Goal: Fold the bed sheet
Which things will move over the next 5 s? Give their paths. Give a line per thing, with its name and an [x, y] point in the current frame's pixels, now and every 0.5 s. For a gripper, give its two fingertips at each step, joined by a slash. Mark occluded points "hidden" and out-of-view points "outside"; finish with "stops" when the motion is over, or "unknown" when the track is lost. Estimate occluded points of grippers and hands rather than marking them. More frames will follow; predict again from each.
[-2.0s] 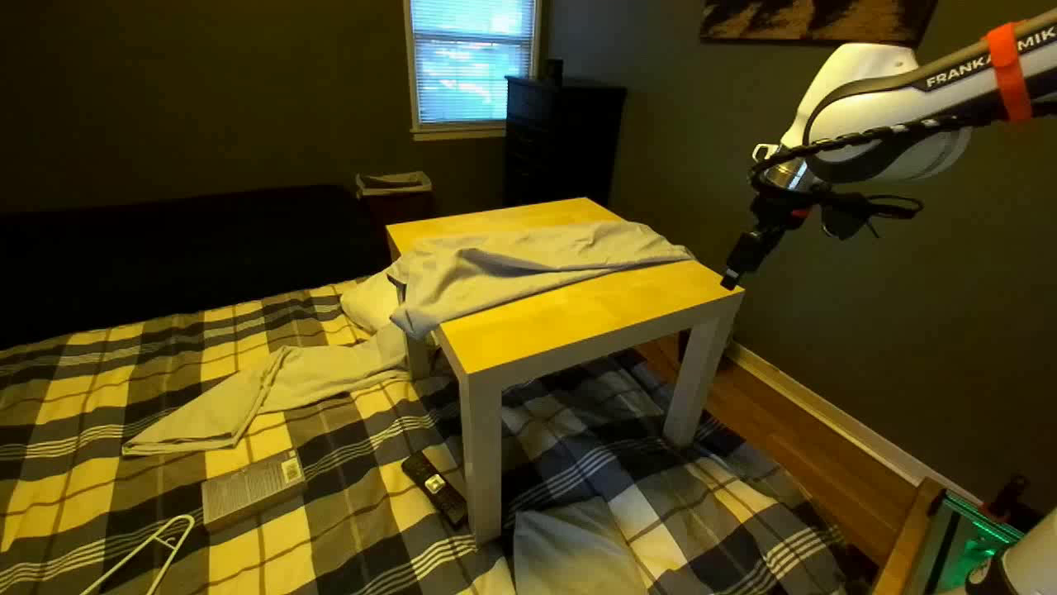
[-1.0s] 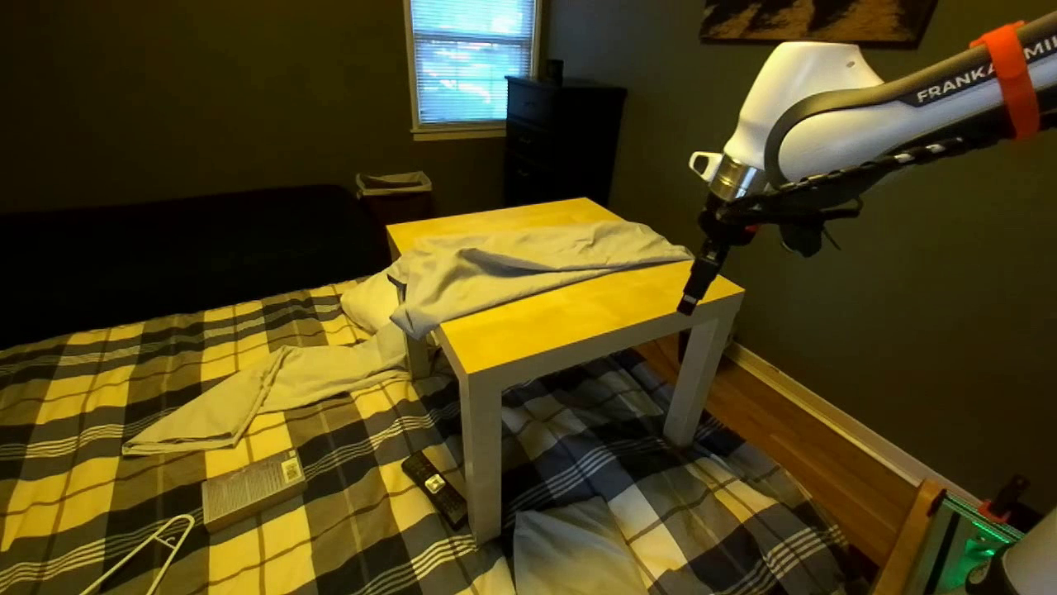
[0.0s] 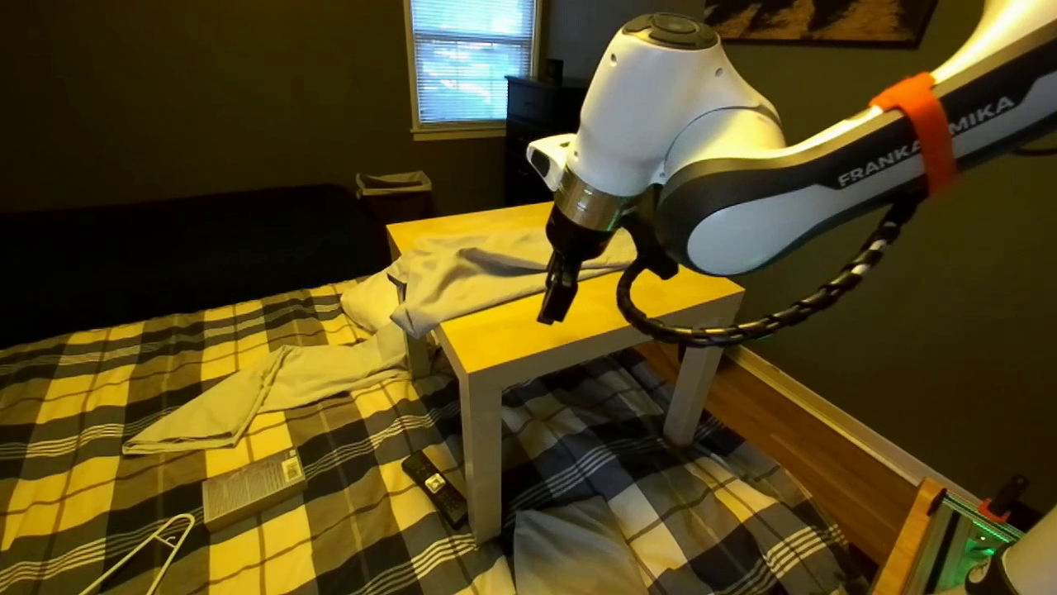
light gray bed sheet: [525, 268] [525, 268] [525, 268] [525, 268] [525, 268] [526, 268] [527, 268] [529, 268] [531, 269] [523, 271] [503, 275]
gripper: [554, 271]/[547, 320] [480, 263]/[473, 318] [447, 286]/[443, 342] [437, 292]/[437, 350] [399, 295]/[413, 351] [401, 287]/[420, 339] [407, 296]/[424, 334] [408, 306]/[413, 316] [395, 288]/[395, 289] [338, 272]/[339, 274] [283, 287]/[283, 288]

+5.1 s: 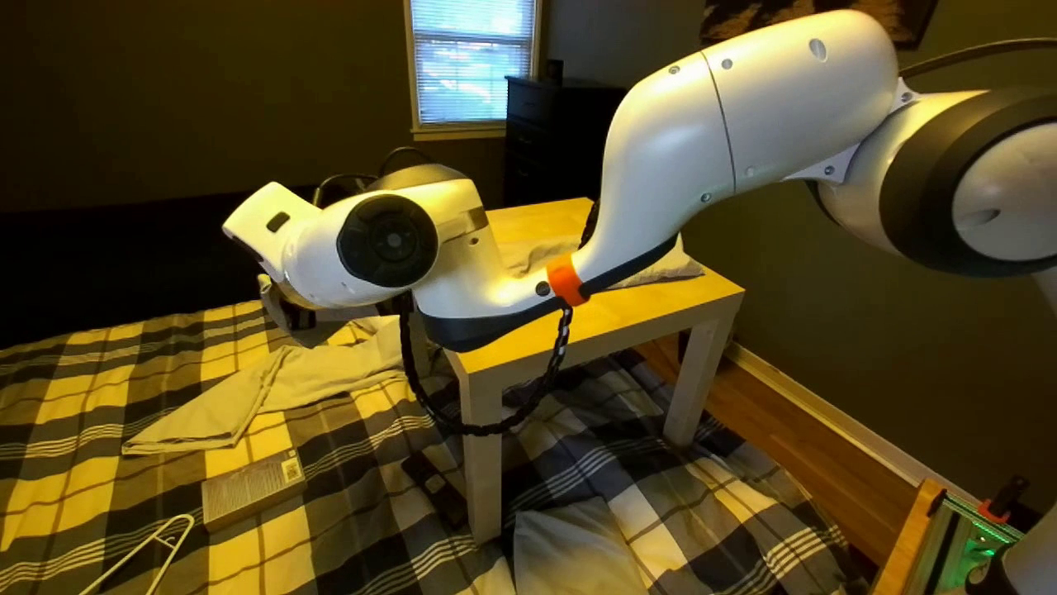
light gray bed sheet: [500, 276] [498, 262] [495, 249] [496, 239] [504, 236] [542, 234] [576, 241] [586, 249] [590, 256] stops
gripper: [279, 282]/[279, 283] [289, 182]/[289, 183] [392, 99]/[392, 100] [460, 113]/[459, 114] [475, 105]/[475, 106] [557, 69]/[556, 70] [635, 92]/[635, 93] [684, 164]/[684, 165] [697, 243]/[696, 243] [699, 252]/[688, 259] [692, 175]/[658, 196]

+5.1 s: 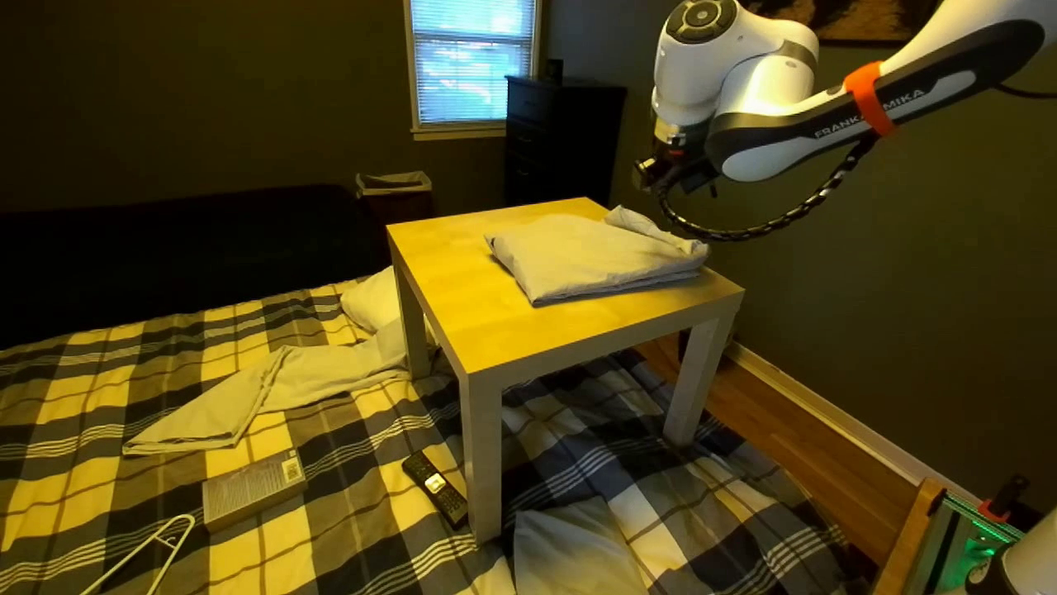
gripper: [688, 166]/[651, 189] [683, 168]/[640, 189] [686, 163]/[642, 183] [673, 196]/[631, 212] [649, 219]/[609, 223] [655, 218]/[622, 214] [670, 226]/[640, 220] [673, 238]/[646, 232] [677, 220]/[650, 216] [675, 213]/[643, 212] [673, 213]/[641, 212]

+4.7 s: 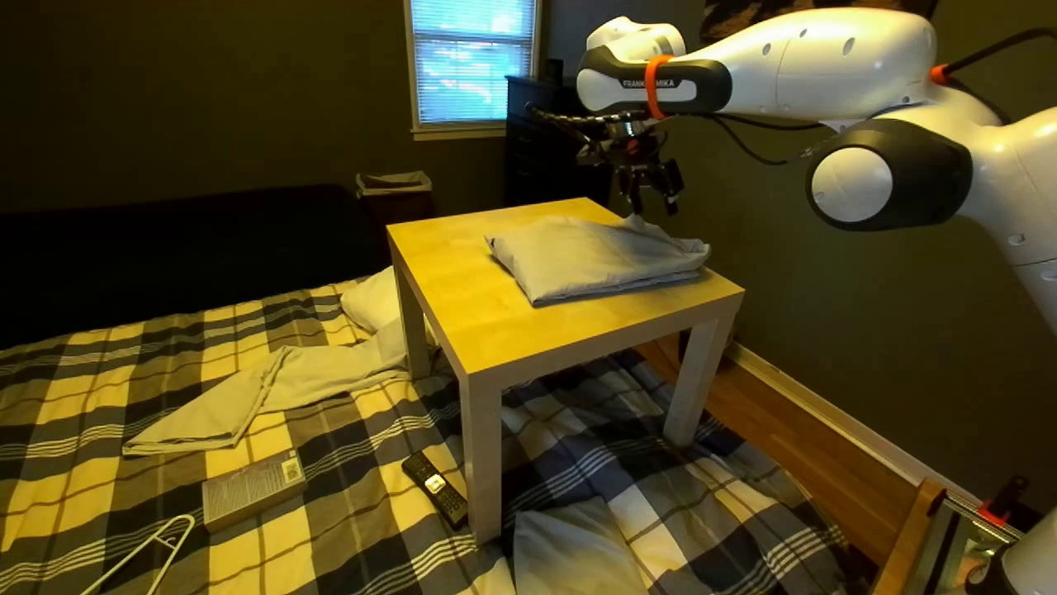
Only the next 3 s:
gripper: [674, 213]/[643, 212] [669, 215]/[637, 215] [658, 226]/[627, 222] [659, 236]/[631, 230] [661, 241]/[634, 234] [659, 250]/[633, 241] [638, 217]/[608, 207]

